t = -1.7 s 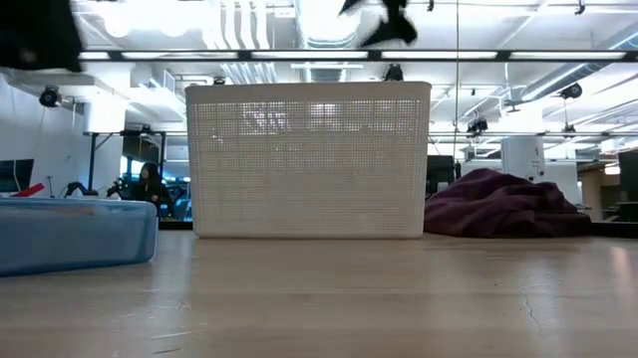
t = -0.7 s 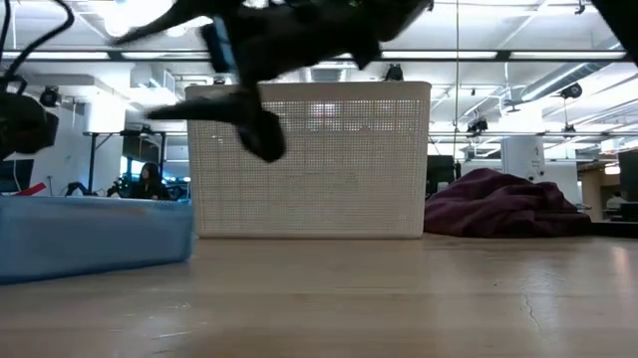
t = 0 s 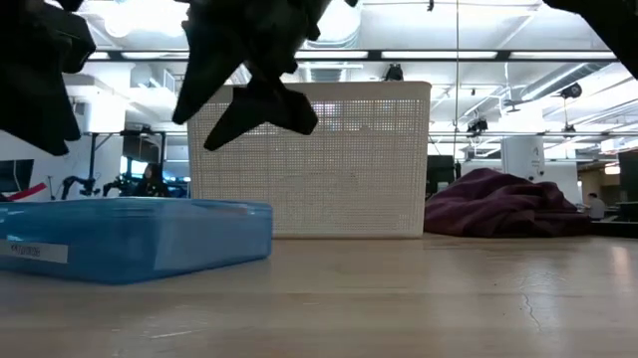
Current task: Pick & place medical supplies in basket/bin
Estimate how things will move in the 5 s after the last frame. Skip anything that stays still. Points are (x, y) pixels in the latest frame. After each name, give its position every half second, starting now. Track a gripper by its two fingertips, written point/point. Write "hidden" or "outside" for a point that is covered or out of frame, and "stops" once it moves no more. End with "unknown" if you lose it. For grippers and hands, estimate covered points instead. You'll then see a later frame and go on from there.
blue plastic first aid kit: (124, 238) (120, 238) (114, 240) (108, 244) (148, 241) (187, 238) (194, 239) (196, 239) (213, 238) (265, 196) (278, 160)
robot's left gripper: (64, 149)/(72, 138) outside outside (13, 252)/(31, 239) (40, 237)/(56, 224) outside/(18, 251) (78, 250)/(94, 239) (82, 253)/(98, 242) (117, 247)/(132, 235) (158, 213)/(172, 199) (225, 111)/(235, 96)
robot's right gripper: (183, 118)/(209, 141) (230, 144)/(245, 153) (253, 211)/(253, 211) (258, 212)/(258, 212) (267, 143)/(267, 143) (272, 212)/(272, 212) (269, 167)/(269, 167) (320, 204)/(320, 204) (323, 234)/(323, 234) (350, 265)/(350, 265) (362, 273)/(362, 273)

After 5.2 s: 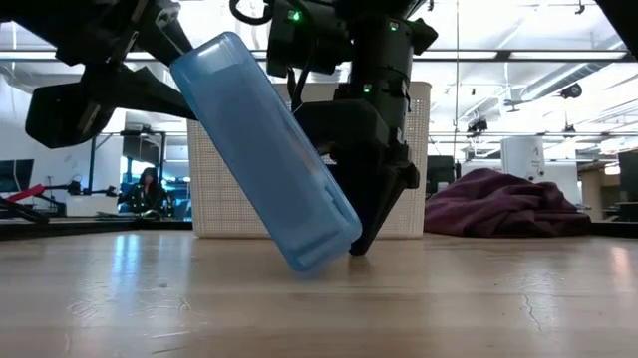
blue plastic first aid kit: (266, 153) (256, 154) (259, 155) (263, 156) (262, 156) (261, 156) (261, 156) (261, 156) (253, 156) (242, 157) (250, 126)
robot's left gripper: (227, 116)/(236, 101) (229, 113)/(238, 99) (244, 110)/(254, 96) (263, 94)/(272, 80) (252, 77)/(263, 58) (234, 72)/(261, 41) (239, 78)/(282, 37) (248, 103)/(299, 64) (248, 124)/(301, 88) (235, 135)/(286, 106) (239, 136)/(266, 122)
robot's right gripper: (362, 271)/(362, 271) (334, 249)/(337, 247) (316, 194)/(324, 177) (343, 180)/(349, 166) (348, 173)/(357, 162) (420, 139)/(436, 136) (493, 138)/(511, 139) (506, 127)/(513, 126) (519, 155)/(525, 155) (496, 159)/(511, 171) (496, 165)/(512, 177)

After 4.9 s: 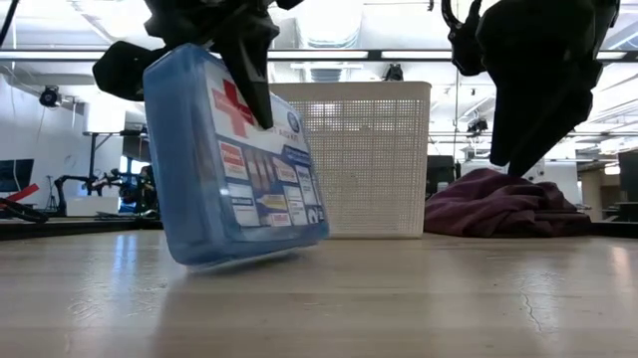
blue plastic first aid kit: (233, 157) (319, 0) (265, 15) hidden hidden hidden hidden hidden hidden hidden hidden
robot's left gripper: (238, 142)/(266, 127) outside (262, 15)/(276, 9) (250, 91)/(277, 87) outside outside outside outside outside (161, 35)/outside (171, 69)/(159, 36)
robot's right gripper: (497, 165)/(513, 176) (493, 168)/(509, 178) (490, 151)/(500, 164) (521, 179)/(524, 184) (513, 168)/(518, 177) (401, 12)/(406, 51) outside/(500, 24) outside outside/(506, 2) outside/(517, 8) outside/(507, 53)

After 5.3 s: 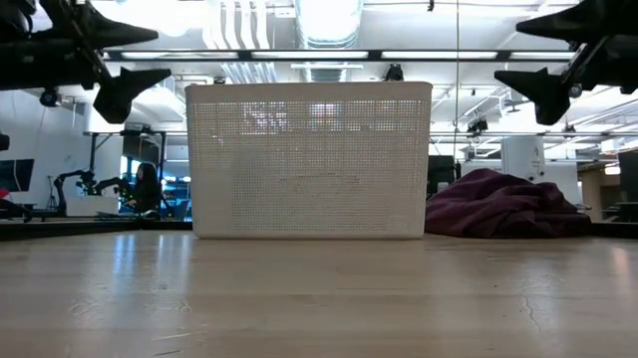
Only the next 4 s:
robot's left gripper: (172, 74)/(162, 42) (176, 93)/(167, 64) (166, 103)/(150, 71) (162, 102)/(142, 69) (163, 119)/(146, 89) (163, 142)/(148, 115) (161, 161)/(148, 138) (159, 170)/(146, 147) (159, 169)/(147, 147)
robot's right gripper: (517, 30)/(495, 74) (494, 87)/(488, 115) (492, 100)/(486, 117) (495, 85)/(489, 105) stops

